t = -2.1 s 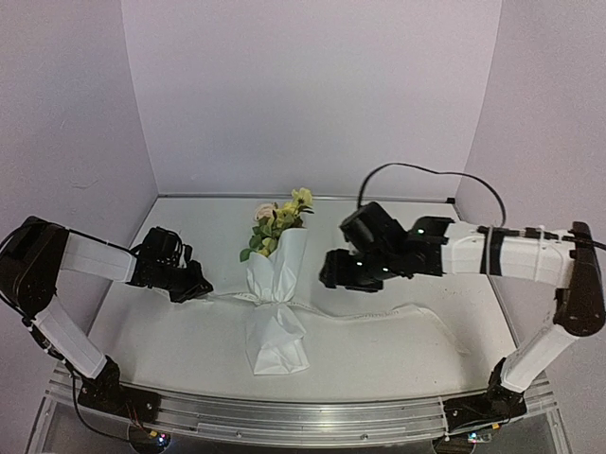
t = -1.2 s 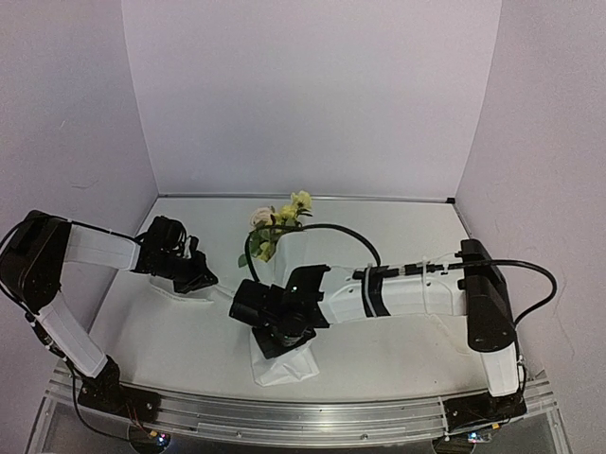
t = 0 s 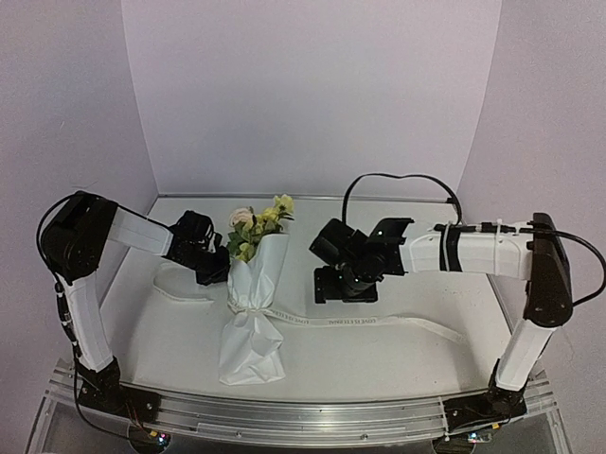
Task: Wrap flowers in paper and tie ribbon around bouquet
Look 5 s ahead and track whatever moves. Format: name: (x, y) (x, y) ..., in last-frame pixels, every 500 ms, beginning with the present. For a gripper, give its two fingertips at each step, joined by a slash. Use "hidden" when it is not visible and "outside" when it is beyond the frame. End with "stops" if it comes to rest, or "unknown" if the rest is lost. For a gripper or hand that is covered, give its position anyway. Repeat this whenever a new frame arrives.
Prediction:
paper-wrapped flower bouquet: (256, 291) (277, 292) stops
cream printed ribbon: (287, 316) (297, 310) stops
left gripper: (235, 270)/(234, 274) (250, 275)/(249, 279) (246, 270)/(245, 273) (245, 268)/(244, 272) (243, 266)/(242, 270) (238, 264)/(237, 267) (233, 270)/(231, 274) (240, 270)/(237, 276) (257, 271)/(256, 275) (269, 277)/(268, 281) (276, 283)/(275, 287)
right gripper: (317, 283)/(319, 302) (332, 299)/(334, 313) (296, 285)/(307, 298) (260, 287)/(271, 300) (228, 288)/(239, 302) (226, 285)/(237, 298) (235, 288)/(239, 298) (258, 298)/(263, 309) (267, 296)/(273, 308) (270, 291)/(276, 300) (274, 280)/(279, 286)

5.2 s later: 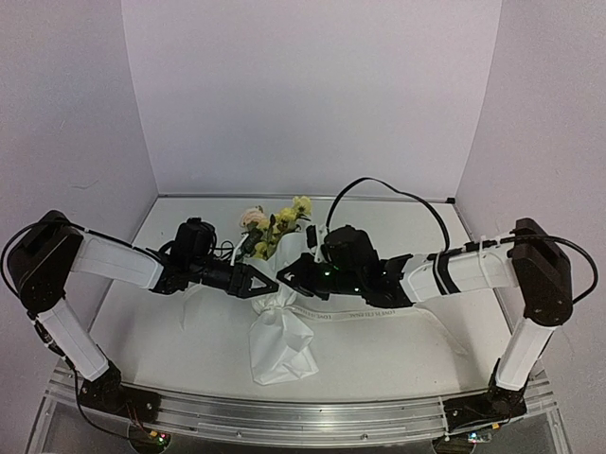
cream printed ribbon: (300, 310) (300, 310) (301, 311) (301, 311) (301, 311) (299, 311) (292, 302) (285, 297) (283, 302) (280, 306) (276, 310)
left gripper: (278, 286)/(277, 289) (279, 289)/(278, 292) (281, 293)/(280, 297) (283, 293)/(282, 297) (283, 293)/(282, 297) (283, 295)/(282, 299) (283, 299)/(282, 303) (281, 302)/(280, 306) stops
right gripper: (276, 274)/(280, 279) (278, 276)/(281, 281) (301, 282)/(308, 291) (375, 298)/(382, 305) (400, 303)/(405, 308) (394, 295)/(399, 300) (325, 260)/(328, 265) (271, 241)/(274, 246) (264, 255)/(267, 260) (262, 275)/(264, 280) (262, 306)/(266, 311)

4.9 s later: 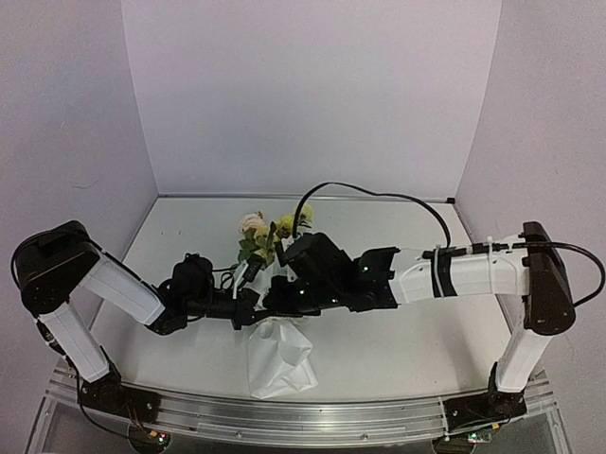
cream printed ribbon: (277, 309) (273, 312) (271, 313) (271, 313) (271, 313) (273, 315) (274, 317) (280, 321) stops
right gripper: (262, 301)/(265, 305) (262, 320)/(268, 328) (283, 313)/(289, 325) (256, 307)/(262, 318) (259, 305)/(262, 311) (261, 315)/(264, 321) (263, 329)/(268, 338) (282, 341)/(288, 350) (304, 332)/(312, 344) (299, 317)/(308, 329) (277, 308)/(287, 318)

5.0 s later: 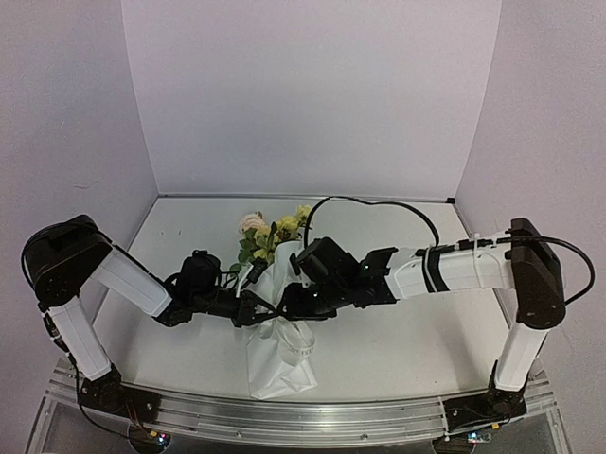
left gripper: (278, 311)/(277, 315) (280, 305)/(279, 309) (275, 301)/(274, 305) (274, 296)/(273, 300) (274, 291)/(273, 295) (277, 285)/(276, 289) (279, 276)/(280, 282) (277, 278)/(280, 287) (276, 285)/(278, 295) (278, 292)/(279, 299) (278, 293)/(277, 298)
right gripper: (277, 308)/(287, 318) (279, 310)/(288, 319) (277, 310)/(289, 320) (290, 306)/(297, 313) (301, 302)/(305, 306) (302, 293)/(305, 297) (296, 282)/(300, 288) (288, 282)/(291, 288) (279, 285)/(283, 290) (272, 285)/(276, 289) (284, 297)/(290, 302)

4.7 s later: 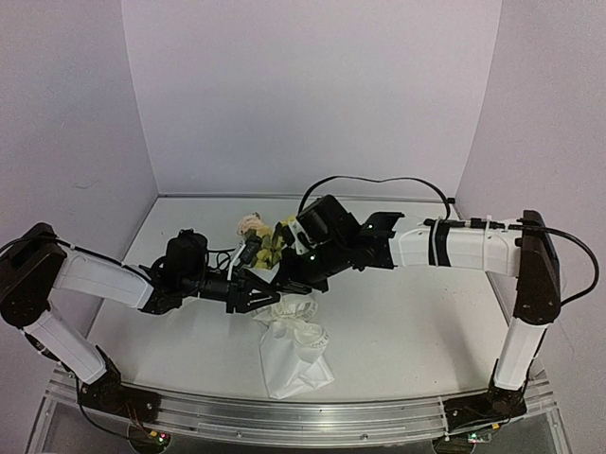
left gripper: (280, 295)/(279, 300) (276, 292)/(275, 297) (273, 290)/(272, 294) (271, 291)/(270, 294) (265, 291)/(264, 295) (259, 292)/(259, 296) (254, 297)/(253, 301) (252, 298)/(251, 302) (252, 300)/(251, 304) stops
right gripper: (271, 285)/(275, 289) (293, 305)/(299, 311) (312, 328)/(321, 336) (322, 330)/(329, 339) (347, 336)/(353, 343) (372, 341)/(378, 347) (376, 344)/(382, 350) (372, 340)/(379, 351) (317, 324)/(327, 339) (283, 323)/(294, 335) (282, 323)/(291, 330)

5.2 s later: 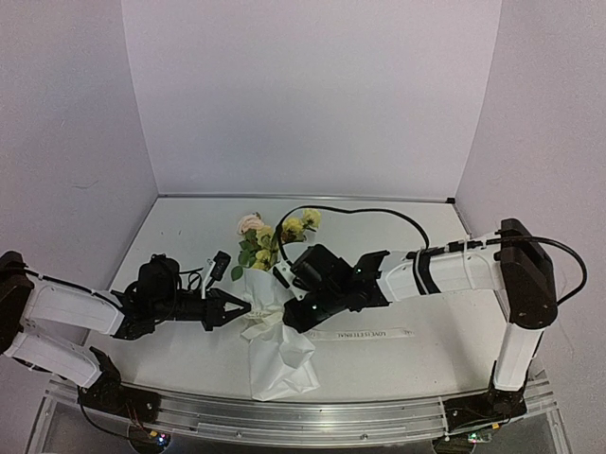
left gripper: (251, 305)/(251, 309) (254, 304)/(253, 307) (248, 302)/(247, 306) (242, 301)/(241, 305) (239, 269)/(238, 273) (268, 278)/(267, 283) (265, 316)/(264, 320) (260, 321)/(259, 324) (257, 322)/(256, 326) stops
right gripper: (283, 320)/(290, 325) (288, 319)/(294, 325) (287, 319)/(292, 326) (286, 320)/(291, 327) (282, 323)/(287, 328) (280, 328)/(285, 334) (278, 324)/(283, 330) (276, 328)/(281, 333) (281, 332)/(287, 338) (287, 335)/(293, 342) (290, 333)/(296, 341)

